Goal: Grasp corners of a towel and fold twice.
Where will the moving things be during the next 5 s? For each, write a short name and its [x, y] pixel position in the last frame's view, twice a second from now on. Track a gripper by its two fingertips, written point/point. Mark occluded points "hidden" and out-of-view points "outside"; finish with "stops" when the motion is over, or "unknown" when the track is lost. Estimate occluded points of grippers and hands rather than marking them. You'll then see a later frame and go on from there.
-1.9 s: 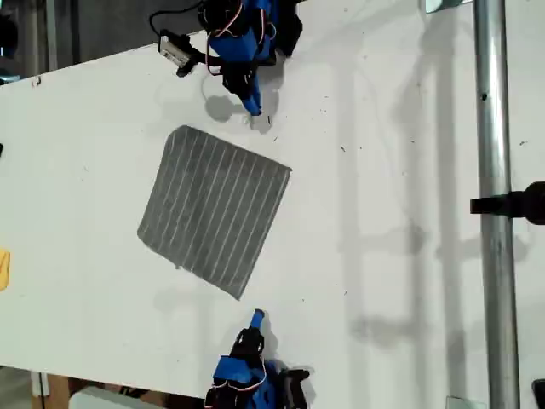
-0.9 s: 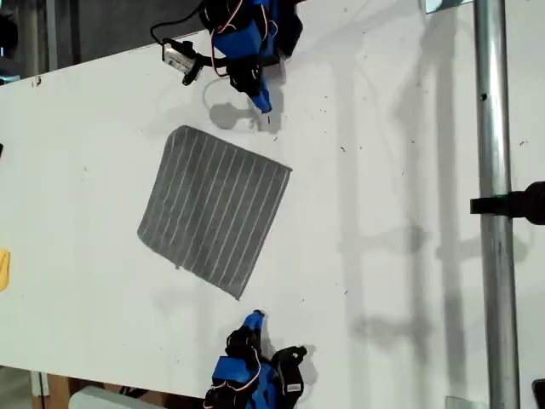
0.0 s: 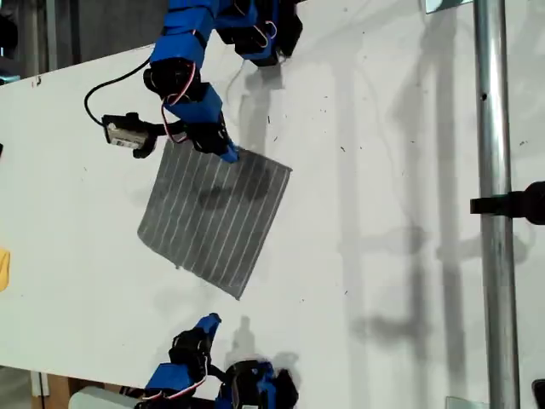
robot's left gripper: [215, 316]/[215, 315] [213, 312]/[213, 312] [213, 314]/[213, 314] [214, 314]/[214, 314] [214, 314]/[214, 314] [211, 313]/[211, 313] [208, 298]/[219, 269] [214, 296]/[223, 269] [224, 292]/[231, 268] [235, 290]/[241, 273] [233, 284]/[233, 284]
robot's right gripper: [228, 154]/[228, 154] [227, 156]/[236, 185] [250, 157]/[267, 185] [259, 156]/[274, 180] [258, 165]/[259, 167] [260, 168]/[260, 169] [264, 170]/[265, 170] [266, 169]/[266, 170] [267, 170]/[267, 170] stops

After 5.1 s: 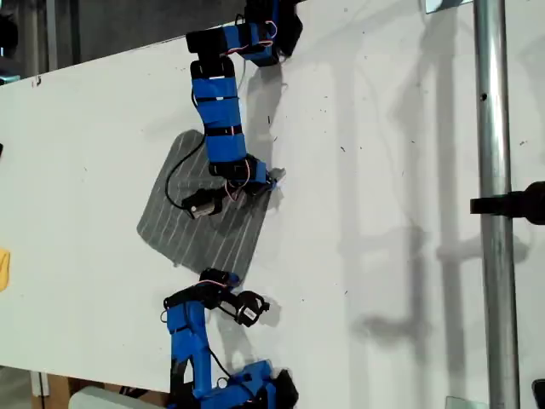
gray striped towel: [209, 209] [238, 211] [256, 214] [247, 210] [221, 200] [225, 201] stops
robot's left gripper: [234, 284]/[234, 283] [267, 290]/[268, 289] [304, 306]/[304, 305] [234, 275]/[234, 274] [182, 266]/[182, 266] [200, 268]/[200, 267] [222, 267]/[222, 266] [215, 283]/[224, 254] [228, 327]/[228, 295] [272, 316]/[272, 314] [272, 315]/[272, 312]
robot's right gripper: [270, 169]/[271, 170] [294, 162]/[294, 162] [326, 162]/[327, 163] [262, 135]/[262, 136] [200, 125]/[200, 125] [229, 134]/[229, 135] [247, 135]/[247, 136] [238, 107]/[244, 135] [240, 77]/[235, 105] [258, 70]/[248, 103] [259, 76]/[250, 116]

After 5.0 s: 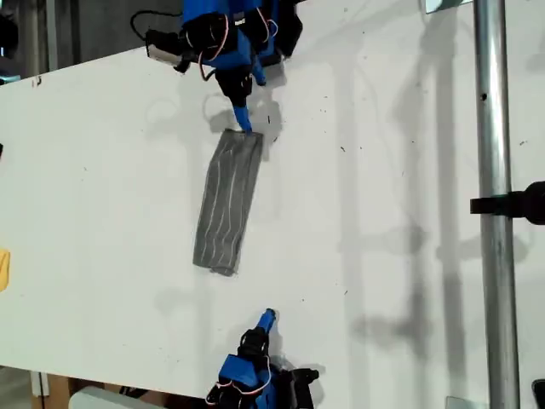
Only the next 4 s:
gray striped towel: [227, 203] [226, 207] [225, 211] [234, 189] [249, 172] [251, 186] [247, 195] stops
robot's left gripper: [272, 315]/[272, 312] [278, 317]/[279, 314] stops
robot's right gripper: [259, 76]/[250, 116] [251, 110]/[239, 144] [247, 133]/[239, 163] [236, 138]/[236, 140] [243, 117]/[243, 118] [238, 179]/[238, 180] [202, 201]/[198, 229] [218, 127]/[217, 129] [259, 105]/[257, 112]

